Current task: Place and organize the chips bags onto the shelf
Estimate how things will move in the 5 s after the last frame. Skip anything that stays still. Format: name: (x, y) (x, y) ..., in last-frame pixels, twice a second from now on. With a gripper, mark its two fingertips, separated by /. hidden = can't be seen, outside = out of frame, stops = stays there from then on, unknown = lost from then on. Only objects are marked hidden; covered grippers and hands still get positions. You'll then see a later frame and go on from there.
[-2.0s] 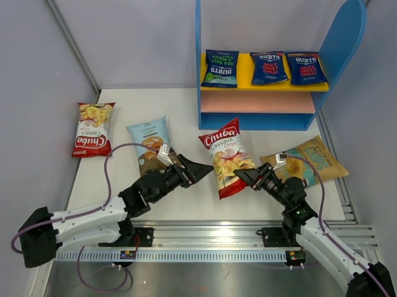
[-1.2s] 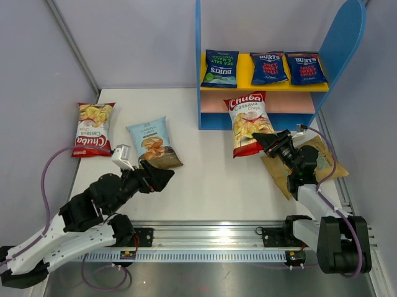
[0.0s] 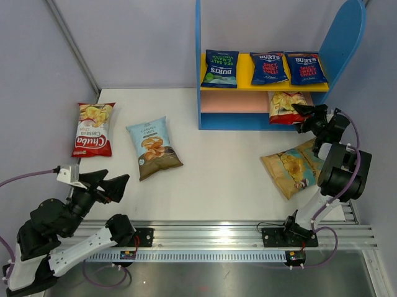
red and white Chuba chips bag: (287, 99) (291, 95) (295, 92) stops
robot's left gripper: (107, 170)/(127, 174) (98, 170)/(121, 169) (98, 170)/(120, 169) (98, 170)/(120, 169) (98, 170)/(121, 169) (98, 170)/(121, 169) (98, 170)/(121, 167) (108, 165)/(133, 163) (122, 142)/(148, 139) (82, 125)/(102, 113) (77, 111)/(95, 102)
robot's right gripper: (293, 105)/(291, 116) (299, 104)/(297, 112) (302, 98)/(300, 108) (302, 96)/(300, 111) (301, 102)/(300, 117) (301, 106)/(300, 115) (302, 101)/(300, 113) (305, 103)/(304, 121) (279, 126)/(284, 137) (261, 138)/(267, 147) (262, 139)/(269, 145)

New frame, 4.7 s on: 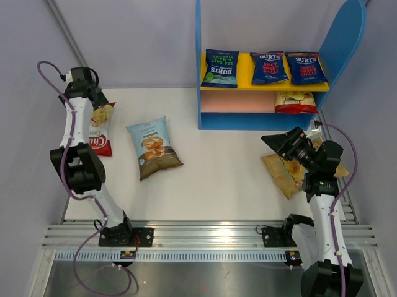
red and white Chuba chips bag: (93, 129) (93, 131) (104, 131) (121, 129) (124, 128) (123, 128) (119, 122) (118, 110) (141, 117) (158, 128) (159, 137)
robot's left gripper: (78, 117)/(98, 106) (77, 132)/(95, 122) (99, 126)/(114, 116) (115, 122)/(130, 111) (105, 112)/(119, 103) (115, 123)/(124, 114) (117, 111)/(118, 109) (107, 97)/(108, 94) (129, 109)/(129, 106) (142, 119)/(141, 117) (145, 130)/(143, 127)
robot's right gripper: (262, 137)/(269, 143) (262, 139)/(269, 145) (261, 140)/(268, 146) (261, 140)/(268, 145) (258, 143)/(265, 147) (256, 146)/(263, 148) (256, 146)/(263, 148) (256, 145)/(263, 148) (236, 149)/(239, 150) (175, 174)/(185, 164) (158, 171)/(169, 157)

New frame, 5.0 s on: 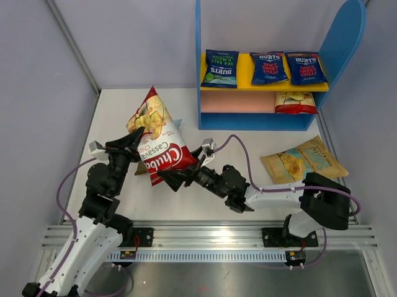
red and white Chuba chips bag: (159, 138) (158, 140) (165, 138) (203, 147) (228, 137) (238, 122) (236, 106) (226, 95) (219, 89) (221, 91) (224, 97)
robot's left gripper: (145, 130)/(143, 127) (144, 134)/(142, 132) (150, 147)/(143, 134) (123, 152)/(132, 141) (117, 159)/(139, 157) (110, 167)/(132, 169) stops
robot's right gripper: (158, 171)/(169, 157) (158, 166)/(170, 153) (172, 158)/(176, 153) (205, 165)/(208, 163) (232, 147)/(234, 148) (240, 134)/(242, 136) (236, 117)/(237, 120) (223, 100)/(225, 106) (217, 96)/(219, 104) (217, 92)/(220, 105) (221, 99)/(225, 114)

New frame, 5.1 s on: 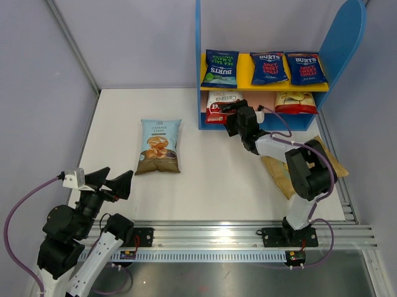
red and white Chuba chips bag: (225, 99) (226, 91) (223, 87) stops
robot's left gripper: (109, 167)/(131, 170) (109, 167)/(131, 170) (109, 167)/(131, 170) (108, 167)/(130, 169) (125, 156)/(148, 150) (120, 144)/(137, 134) (132, 144)/(142, 134) (151, 148)/(158, 139) (159, 143)/(160, 141) (157, 145)/(157, 143) (148, 149)/(147, 147)
robot's right gripper: (220, 106)/(225, 122) (224, 106)/(227, 115) (221, 102)/(223, 109) (224, 101)/(229, 115) (231, 117)/(240, 130) (232, 159)/(245, 157) (227, 183)/(230, 171) (230, 190)/(229, 175) (227, 186)/(228, 176) (211, 179)/(217, 181) (183, 178)/(191, 176)

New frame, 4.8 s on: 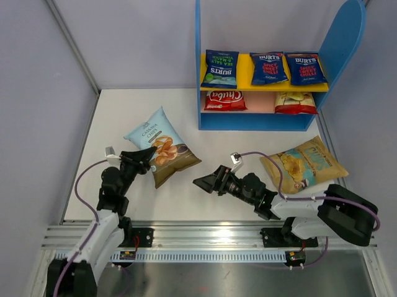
light blue and brown cassava chips bag: (163, 147) (154, 148) (153, 147) (149, 145) (147, 144) (160, 151) (195, 154) (227, 146) (247, 137) (246, 133) (248, 128)
robot's left gripper: (155, 149)/(154, 147) (147, 153)/(146, 151) (145, 151)/(143, 149) (143, 150)/(140, 148) (141, 150)/(139, 148) (144, 161)/(142, 150) (130, 166)/(139, 157) (119, 164)/(138, 159) (120, 165)/(141, 168) (125, 167)/(146, 174) (126, 167)/(147, 175)
robot's right gripper: (195, 180)/(203, 181) (168, 173)/(176, 168) (164, 171)/(173, 167) (155, 165)/(164, 158) (155, 159)/(160, 155) (164, 161)/(167, 160) (201, 167)/(205, 168) (234, 151)/(237, 154) (251, 144)/(252, 148) (247, 142)/(250, 146) (249, 137)/(251, 141)

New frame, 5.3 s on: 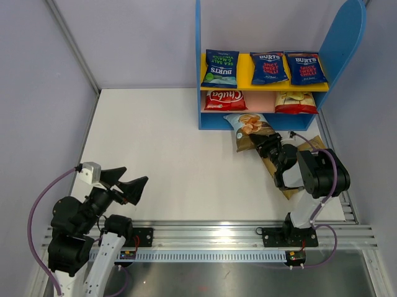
light blue and brown cassava chips bag: (250, 126) (262, 125) (267, 120) (278, 112) (286, 112) (284, 116) (283, 118) (283, 117) (283, 115) (283, 113) (283, 111)
robot's right gripper: (251, 134)/(253, 139) (262, 135)/(263, 143) (266, 131)/(265, 137) (277, 121)/(276, 127) (285, 120)/(283, 129) (284, 122)/(283, 136) (283, 125)/(282, 141) (282, 129)/(282, 137) (283, 123)/(282, 130) (282, 122)/(280, 133) (283, 120)/(281, 135)

